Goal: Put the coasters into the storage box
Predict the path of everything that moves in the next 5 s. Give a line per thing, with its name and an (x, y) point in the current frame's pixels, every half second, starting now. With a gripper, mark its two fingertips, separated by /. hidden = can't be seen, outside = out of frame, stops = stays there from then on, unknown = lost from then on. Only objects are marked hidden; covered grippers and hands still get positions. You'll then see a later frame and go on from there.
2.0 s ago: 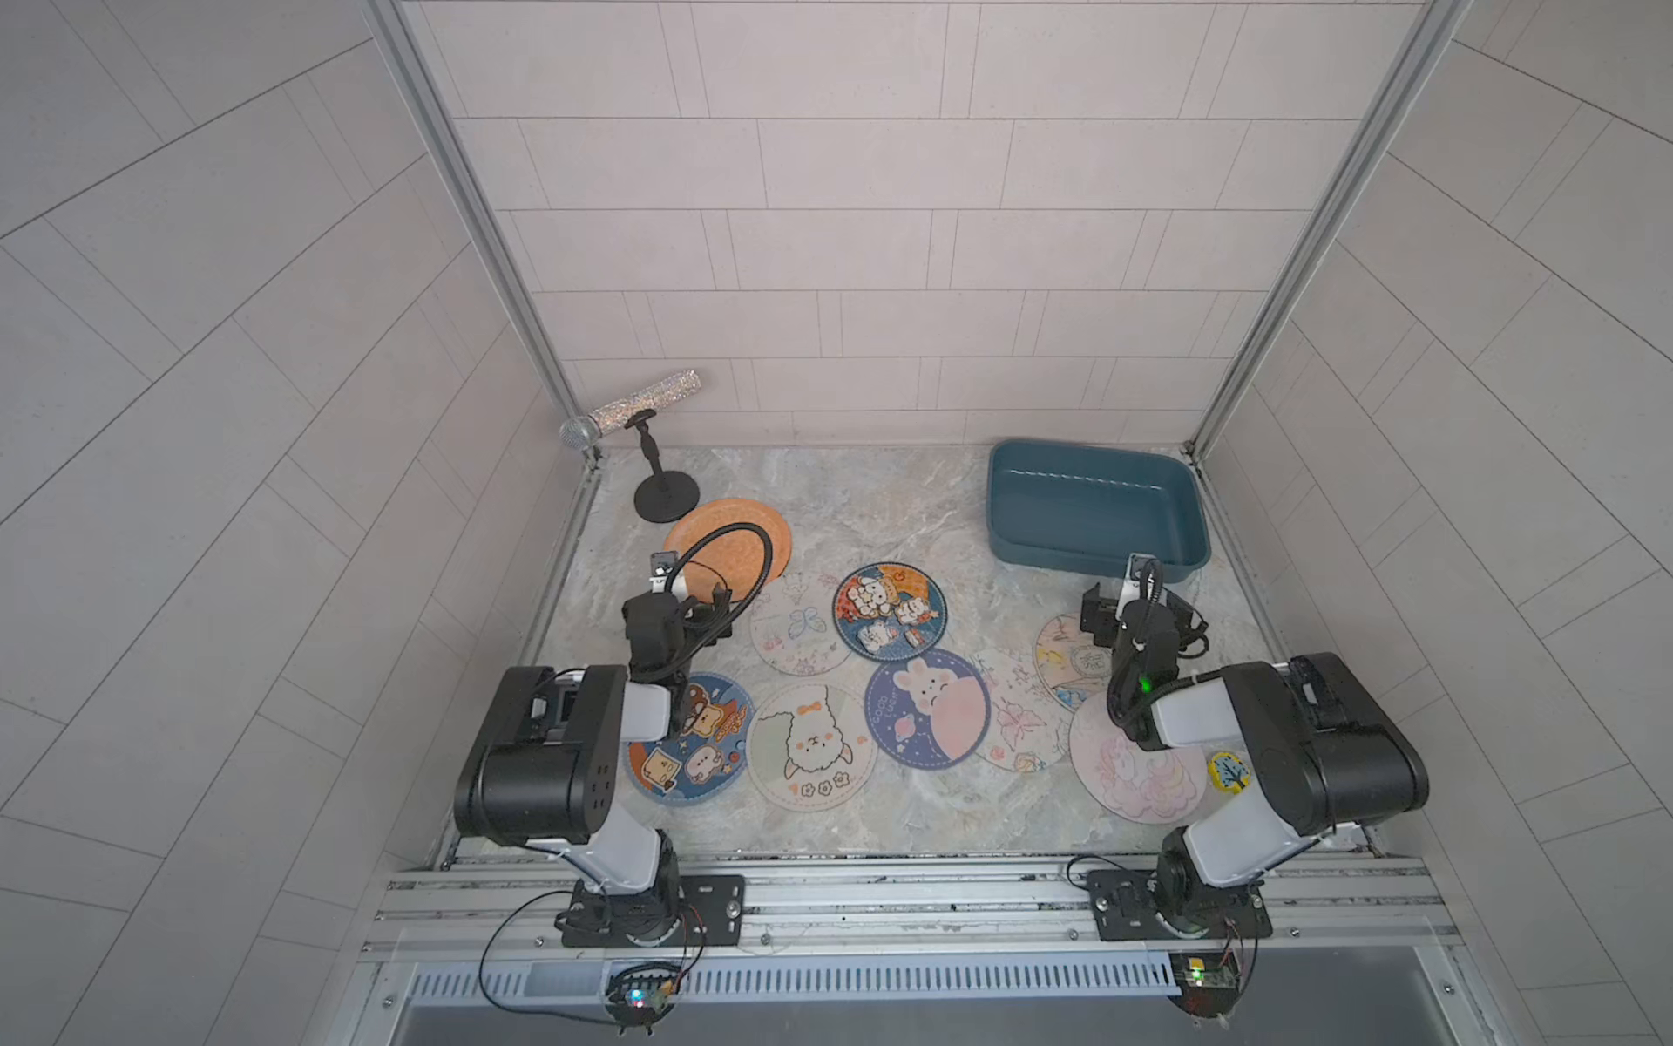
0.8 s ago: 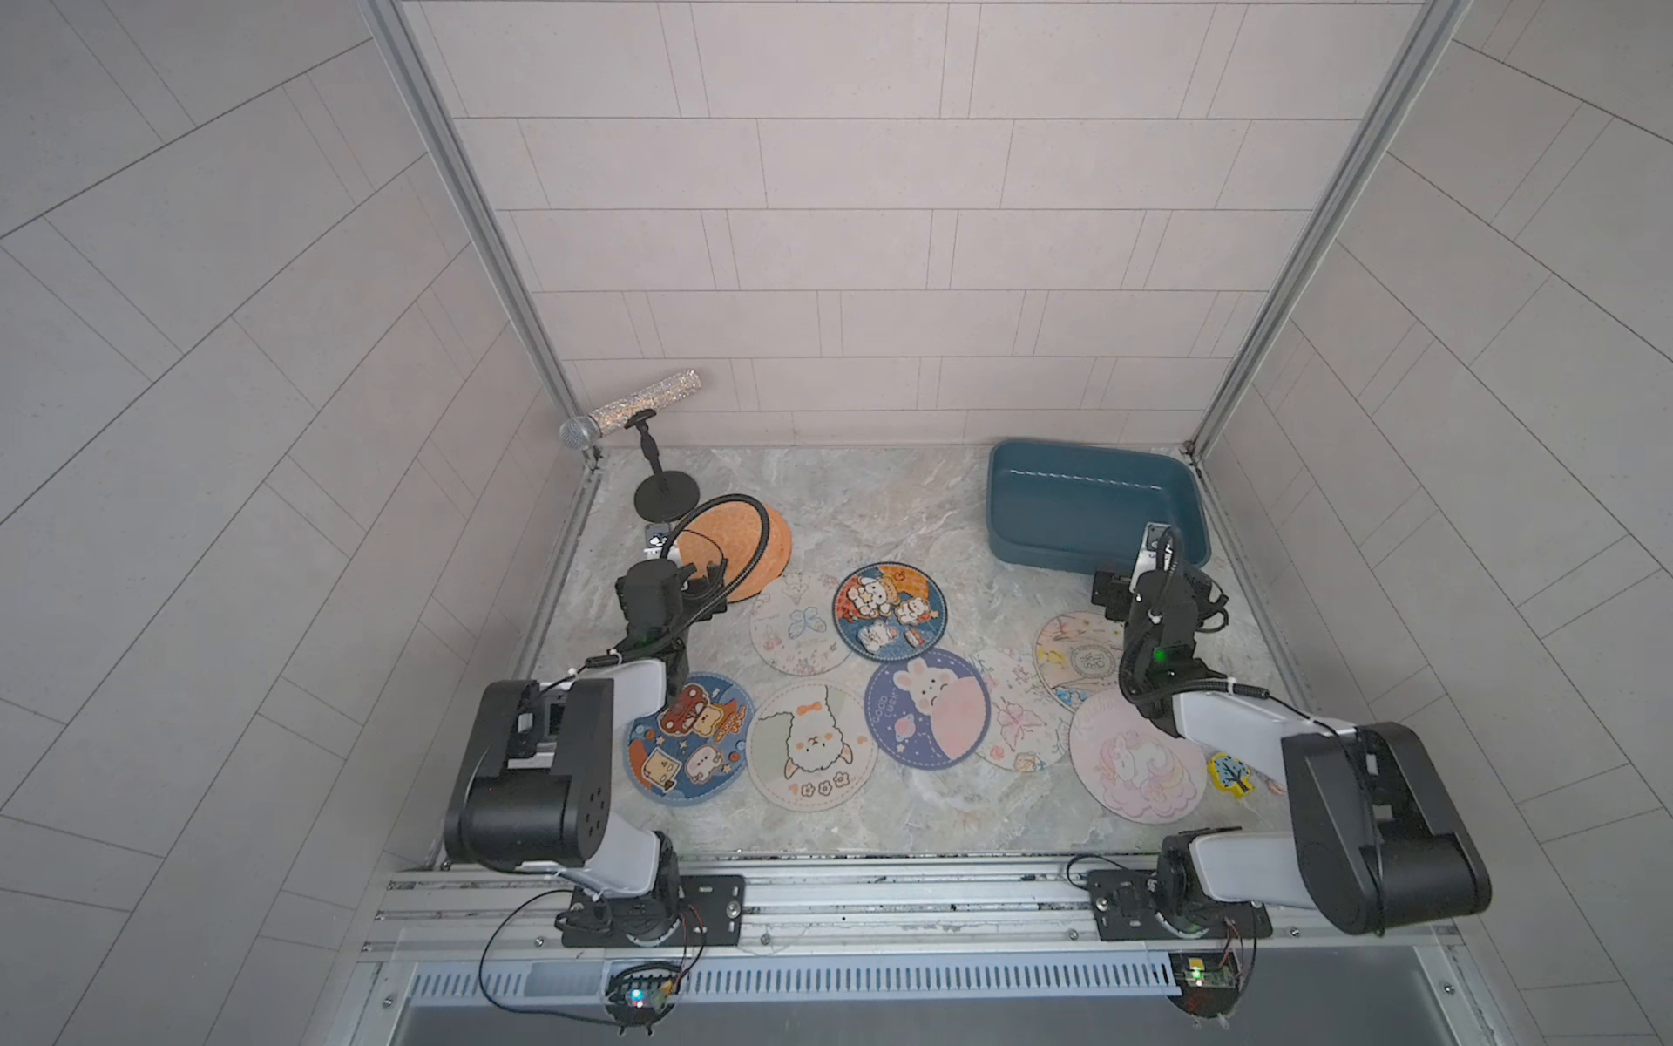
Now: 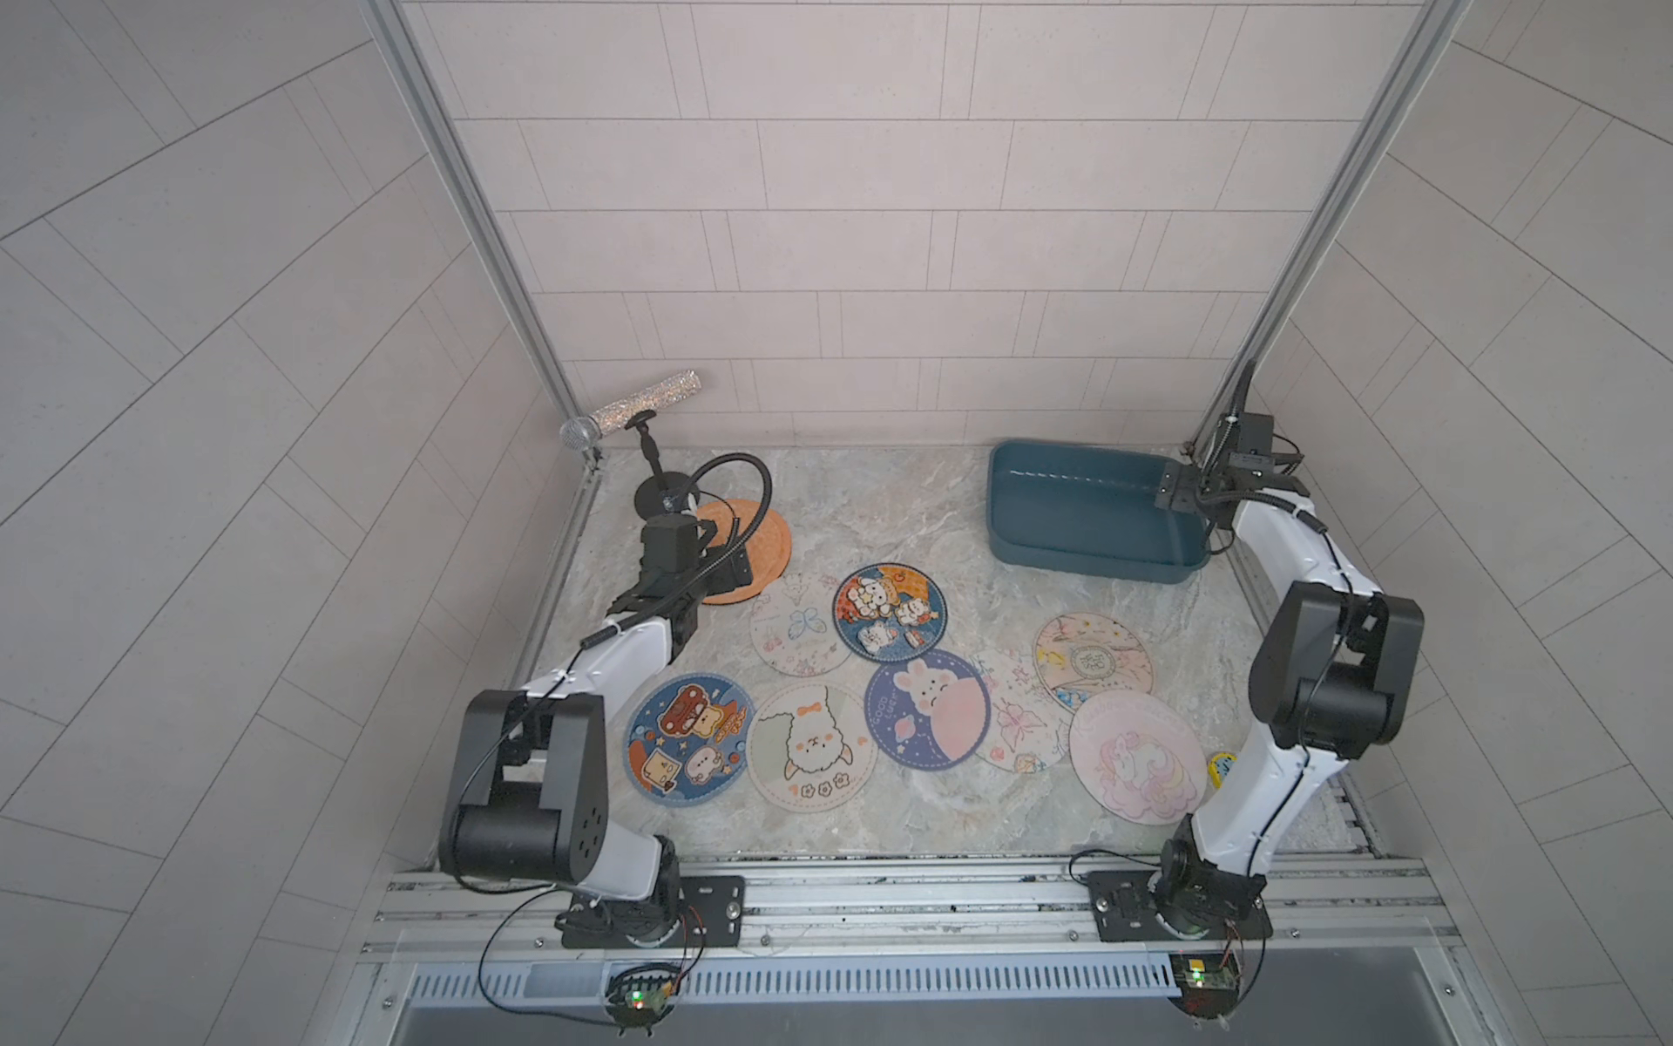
teal storage box: (1098, 507) (1098, 507) (1098, 507) (1098, 507) (1063, 501) (1025, 494) (958, 499) (925, 497) stops
left gripper: (742, 547)/(750, 578) (750, 549)/(760, 580) (755, 549)/(763, 581) (756, 549)/(766, 581) (758, 552)/(767, 583) (761, 554)/(769, 586) (763, 557)/(773, 588) (768, 555)/(776, 588) (778, 554)/(786, 588) (828, 569)/(831, 601) (853, 594)/(856, 623)
right gripper: (1166, 473)/(1161, 502) (1188, 481)/(1183, 507) (1204, 493)/(1199, 517) (1200, 502)/(1193, 523) (1164, 497)/(1158, 519) (1127, 492)/(1121, 515) (1058, 489)/(1055, 513) (1022, 484)/(1019, 508) (1012, 486)/(1010, 510) (1024, 494)/(1019, 520) (978, 580)/(971, 606)

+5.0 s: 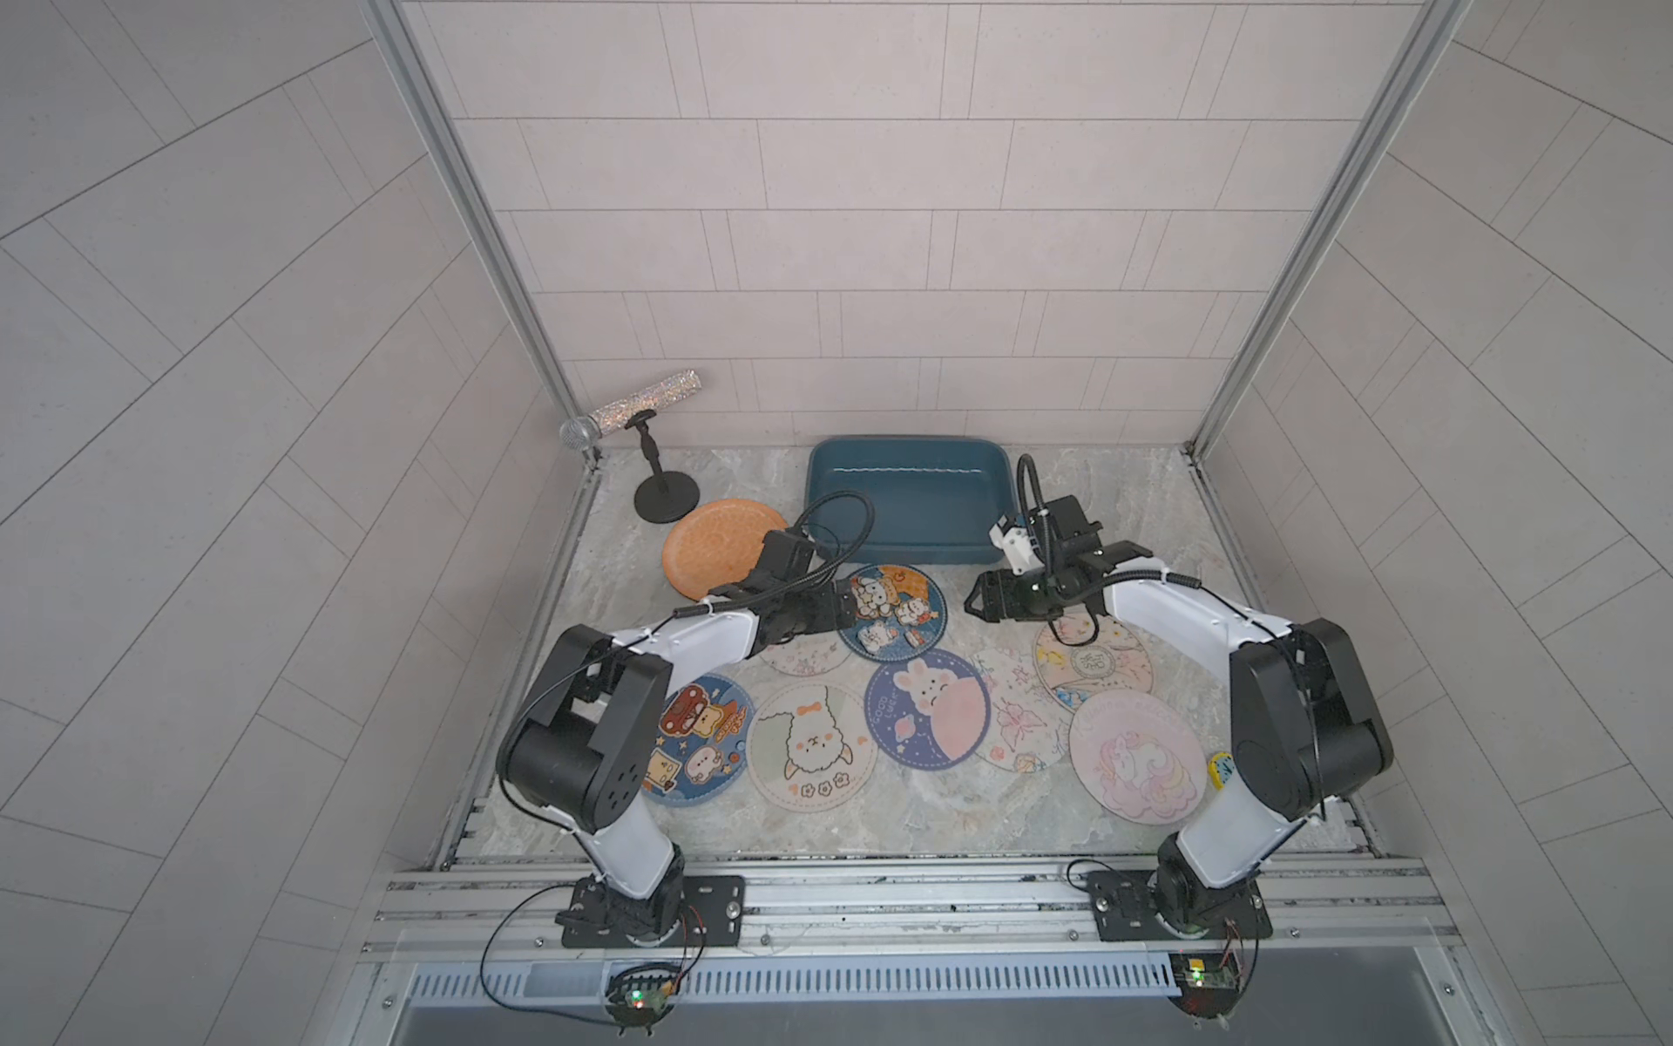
blue and orange cartoon coaster: (889, 612) (889, 612) (889, 612) (889, 612) (889, 612) (889, 612) (892, 604) (900, 564) (915, 498) (931, 477) (899, 496)
left gripper: (855, 596)/(857, 625) (863, 586)/(865, 617) (860, 583)/(863, 615) (857, 583)/(860, 615) (857, 583)/(860, 615) (860, 590)/(865, 617) (863, 594)/(863, 601) (877, 548)/(877, 555) (901, 491)/(901, 499) (917, 479)/(917, 487) (885, 484)/(885, 497)
right gripper: (975, 586)/(967, 612) (946, 607)/(941, 633) (938, 599)/(933, 628) (928, 594)/(920, 622) (923, 594)/(916, 620) (921, 594)/(913, 620) (929, 586)/(922, 612) (953, 572)/(947, 598) (984, 563)/(976, 590) (1009, 560)/(1001, 583) (1009, 560)/(1001, 584)

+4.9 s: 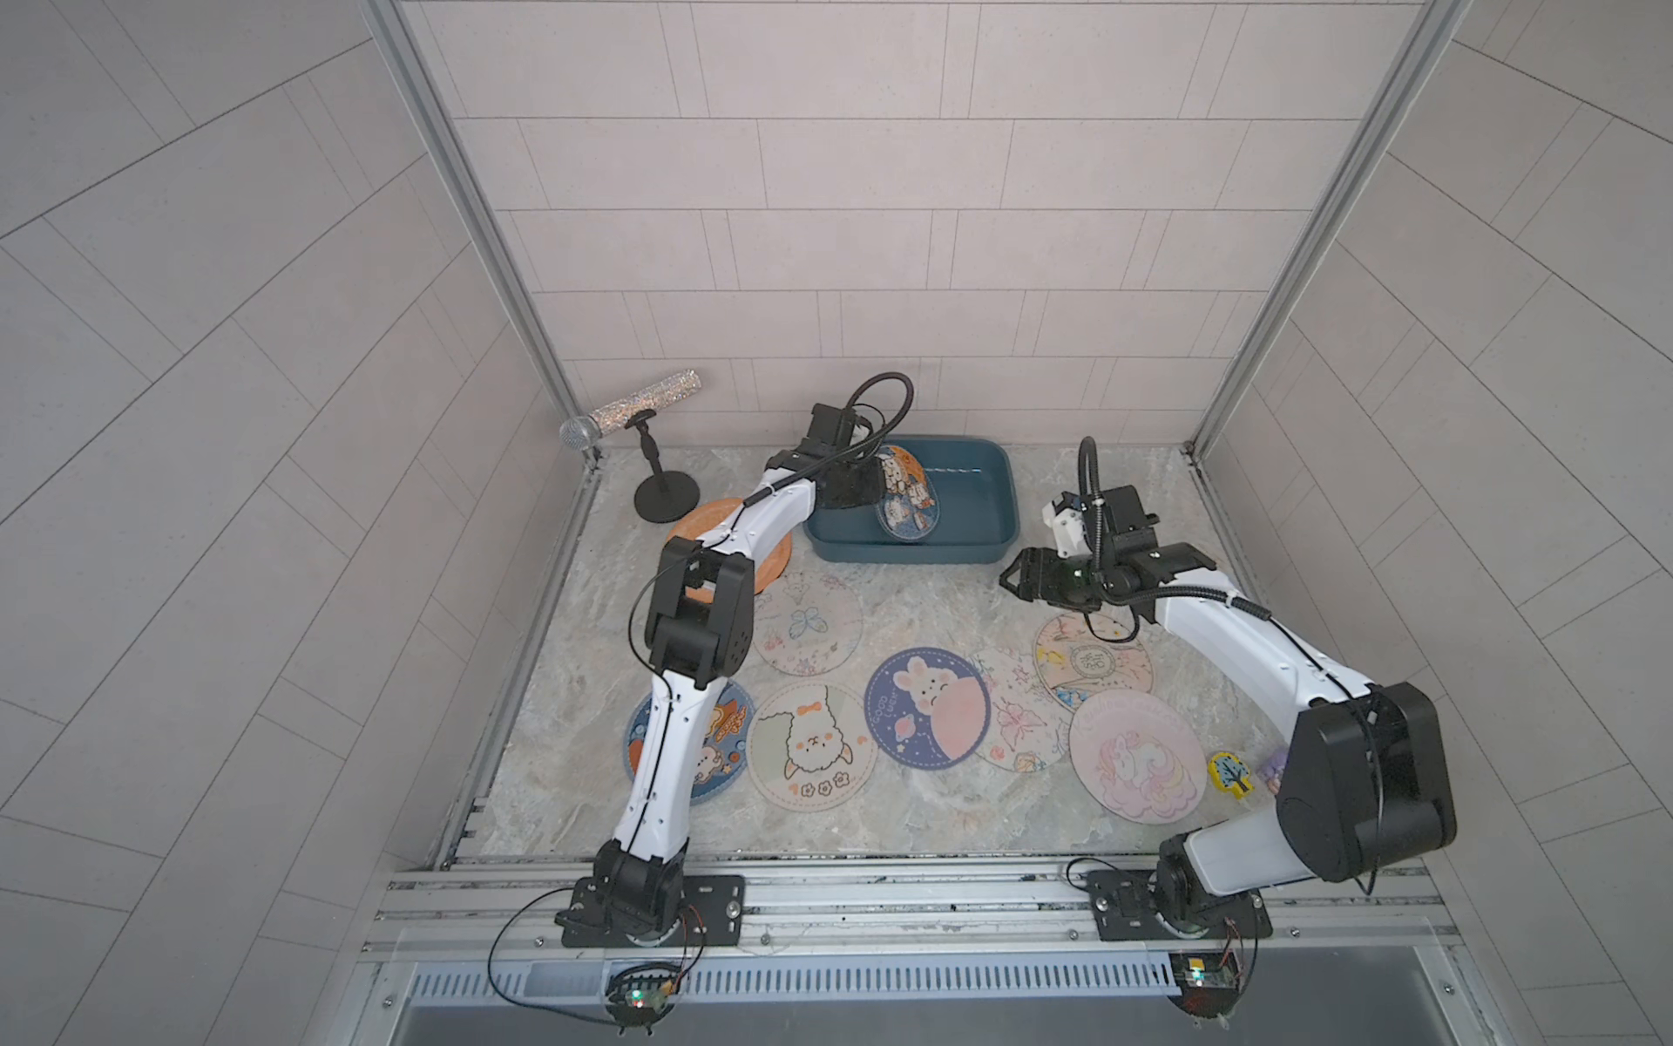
purple bunny coaster: (928, 709) (928, 709) (928, 709) (928, 709) (928, 709) (928, 709) (928, 709) (928, 709) (929, 702) (931, 659) (919, 583)
left gripper: (884, 486)/(884, 494) (886, 486)/(888, 513) (876, 542)/(877, 571) (879, 642)/(881, 674) (881, 663)/(883, 696) (881, 667)/(884, 701) (881, 667)/(884, 701) (881, 667)/(885, 701) (883, 666)/(887, 700) (885, 660)/(889, 696) (869, 650)/(874, 684)
right gripper: (1009, 560)/(1001, 583) (1006, 570)/(997, 596) (992, 622)/(981, 649) (984, 665)/(974, 691) (977, 666)/(968, 695) (973, 667)/(965, 696) (968, 667)/(958, 696) (965, 676)/(958, 697) (965, 686)/(963, 694) (963, 644)/(960, 652) (941, 570)/(939, 578)

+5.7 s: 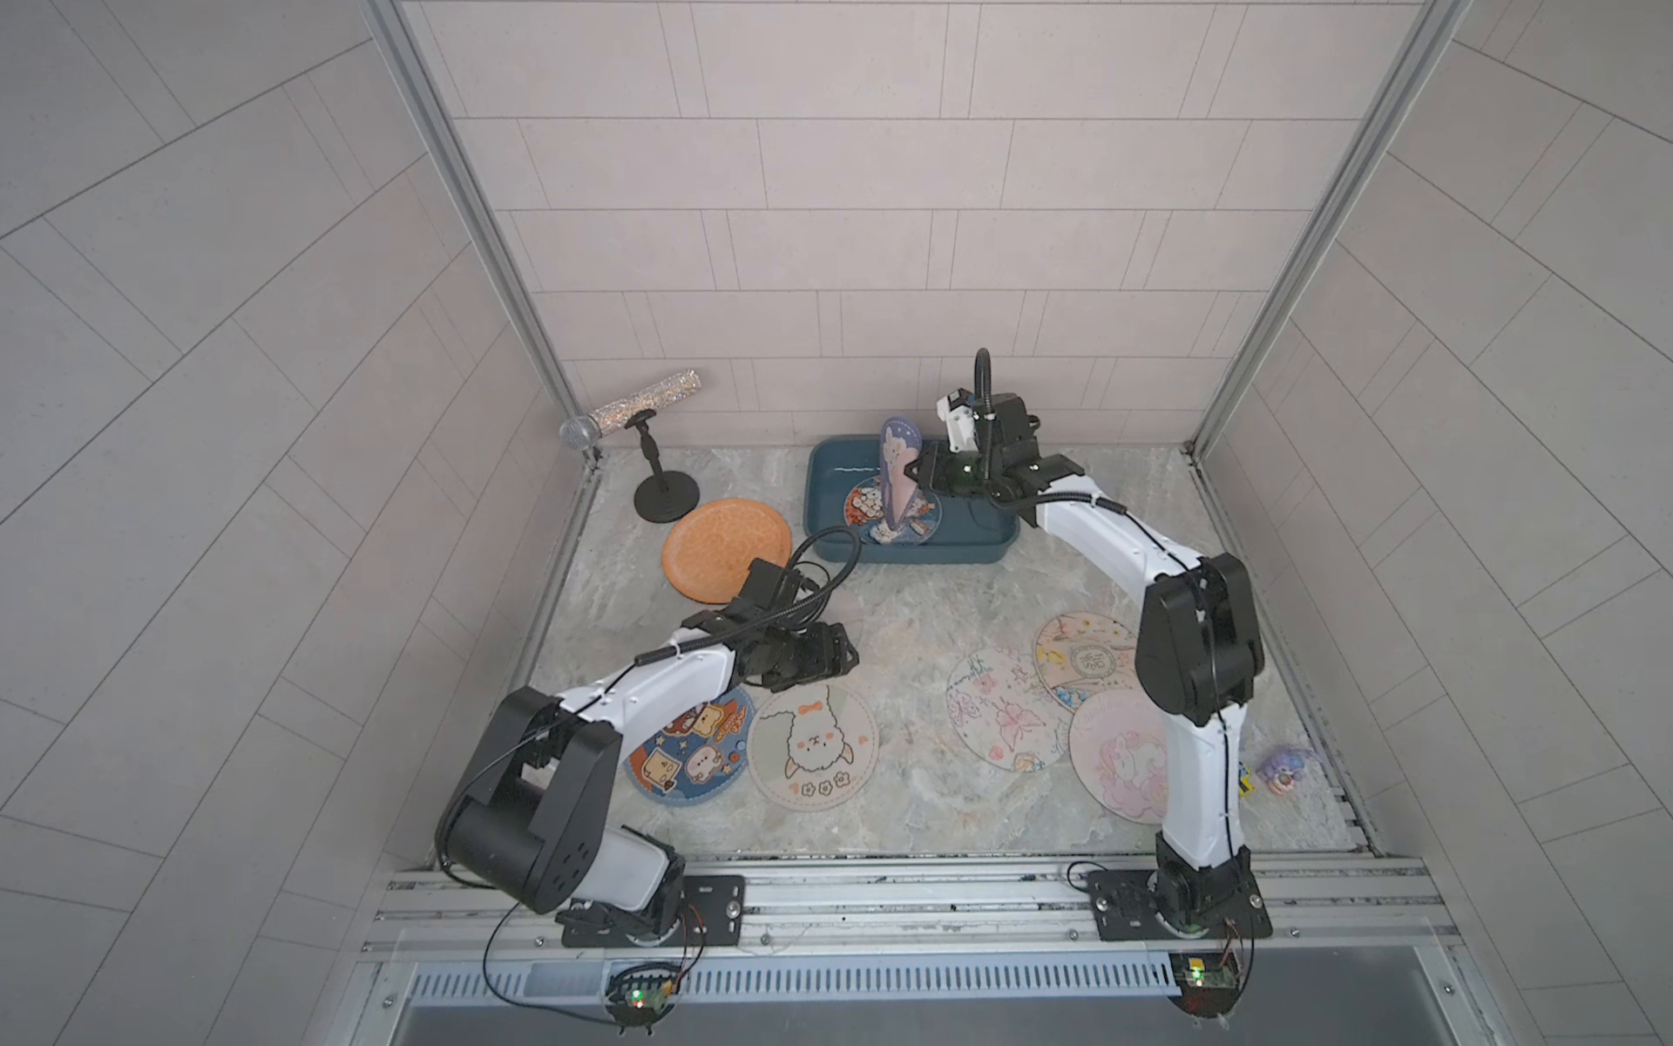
purple bunny coaster: (902, 476) (908, 491) (916, 505) stops
left gripper: (847, 635)/(855, 667) (843, 633)/(850, 665) (838, 633)/(845, 664) (813, 661)/(820, 694) (788, 703)/(793, 741) (793, 714)/(798, 753) (802, 713)/(805, 753) (823, 711)/(829, 751) stops
right gripper: (910, 465)/(910, 473) (936, 476)/(936, 484) (937, 483)/(933, 501) (937, 518)/(930, 544) (929, 583)/(919, 610) (933, 594)/(923, 622) (934, 594)/(923, 622) (936, 596)/(925, 622) (921, 637)/(912, 665) (906, 677)/(898, 708) (895, 695)/(887, 727)

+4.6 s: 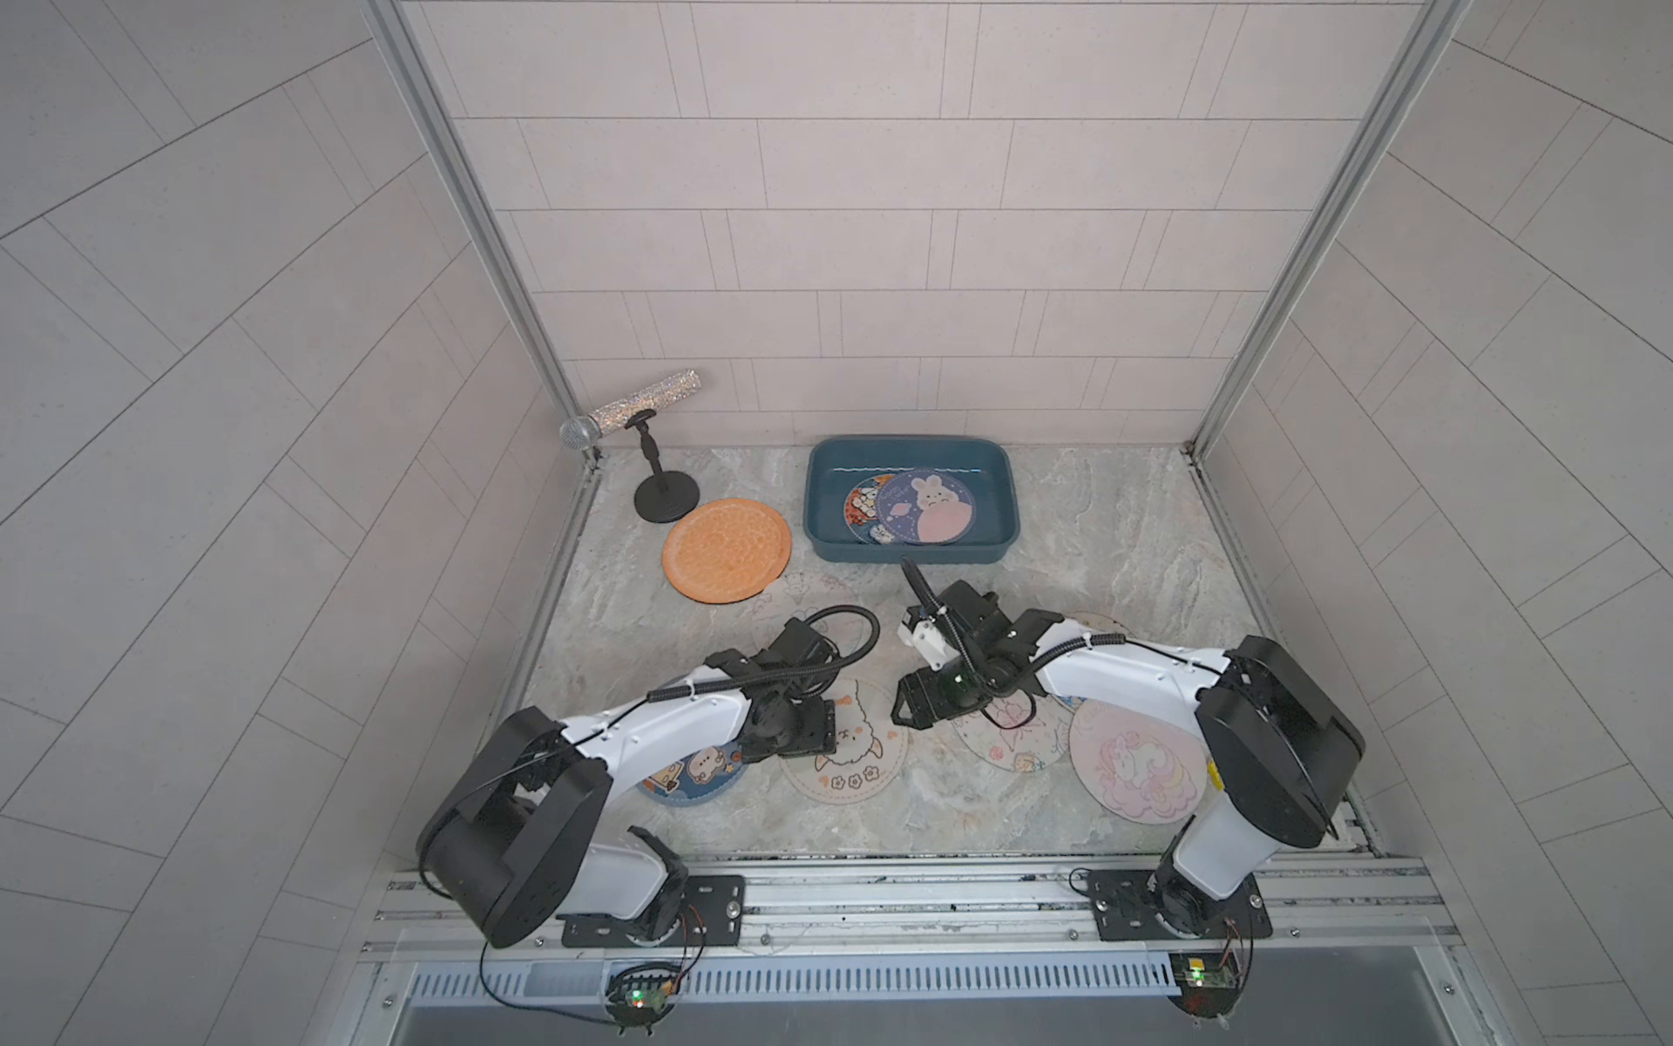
cream alpaca coaster: (844, 740) (844, 740) (844, 740) (847, 740) (854, 708) (875, 613) (907, 518) (937, 473) (921, 500) (907, 509) (904, 510)
left gripper: (834, 711)/(834, 751) (833, 711)/(833, 751) (832, 711)/(832, 751) (825, 732)/(825, 744) (835, 703)/(835, 711) (869, 610)/(869, 617) (906, 516)/(906, 524) (935, 470)/(935, 478) (904, 485)/(904, 493) (891, 483)/(893, 503) (900, 509)/(903, 536)
right gripper: (902, 688)/(894, 719) (894, 695)/(886, 726) (887, 693)/(879, 725) (886, 693)/(878, 724) (909, 675)/(901, 704) (939, 656)/(928, 683) (965, 640)/(952, 666) (979, 630)/(966, 656) (983, 624)/(970, 650) (989, 622)/(976, 649) (1038, 620)/(1025, 647)

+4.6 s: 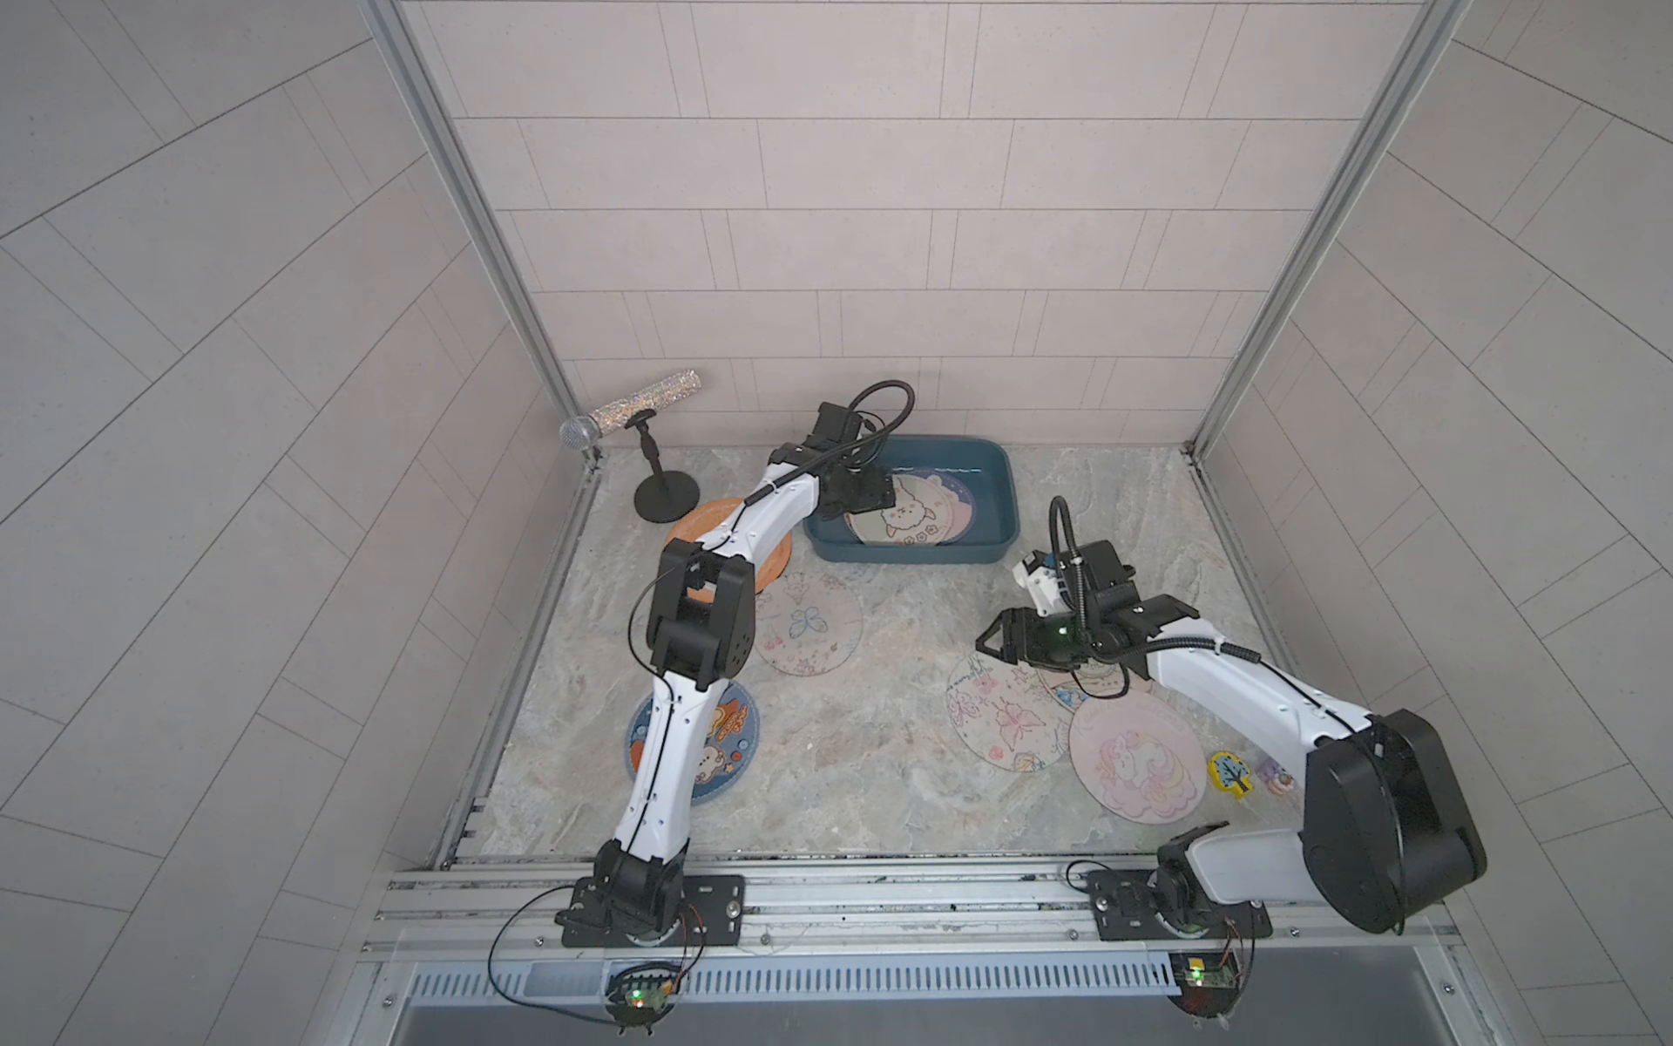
beige doodle coaster: (1093, 662) (1093, 662) (1093, 662) (1093, 662) (1085, 662) (1074, 662) (1064, 653) (1053, 614) (1009, 553) (943, 491) (918, 493)
left gripper: (891, 481)/(894, 505) (904, 519)/(906, 547) (911, 551)/(914, 581) (914, 568)/(916, 596) (914, 571)/(917, 600) (910, 575)/(914, 606) (903, 582)/(908, 615) (885, 595)/(891, 628) (871, 605)/(876, 636) (856, 603)/(864, 634) (848, 601)/(858, 631)
right gripper: (991, 622)/(978, 649) (1055, 619)/(1042, 647) (1118, 621)/(1105, 650) (1146, 624)/(1132, 654) (1135, 621)/(1121, 648) (1124, 628)/(1116, 643) (1106, 618)/(1104, 625) (1075, 568)/(1072, 576) (1024, 506)/(1021, 513) (957, 446)/(956, 454) (937, 453)/(937, 460)

